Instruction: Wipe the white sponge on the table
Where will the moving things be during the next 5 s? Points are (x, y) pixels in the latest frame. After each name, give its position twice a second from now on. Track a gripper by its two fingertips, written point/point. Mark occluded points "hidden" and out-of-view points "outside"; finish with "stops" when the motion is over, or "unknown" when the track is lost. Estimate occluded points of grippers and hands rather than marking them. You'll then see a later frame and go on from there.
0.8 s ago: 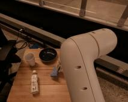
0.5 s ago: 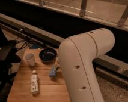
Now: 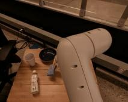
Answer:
blue-grey sponge: (51, 70) (51, 69) (53, 70) (57, 70) (56, 65) (54, 66) (55, 67) (56, 67) (57, 68) (56, 70) (56, 72)
robot's right gripper: (53, 70)/(56, 72) (53, 69)/(56, 71) (54, 69)/(57, 70) (59, 69)/(62, 71) (59, 64)/(62, 65) (56, 64)/(58, 66) (57, 72)/(60, 74) (61, 71)/(64, 73) (59, 66)/(62, 68) (57, 72)/(61, 74) (61, 74)/(62, 75)

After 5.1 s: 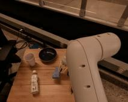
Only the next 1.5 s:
blue-grey sponge: (56, 73) (55, 71) (53, 70) (52, 68)
robot's right gripper: (60, 73)/(61, 74) (58, 72)/(59, 72) (56, 70)/(57, 70) (56, 68)/(57, 69)

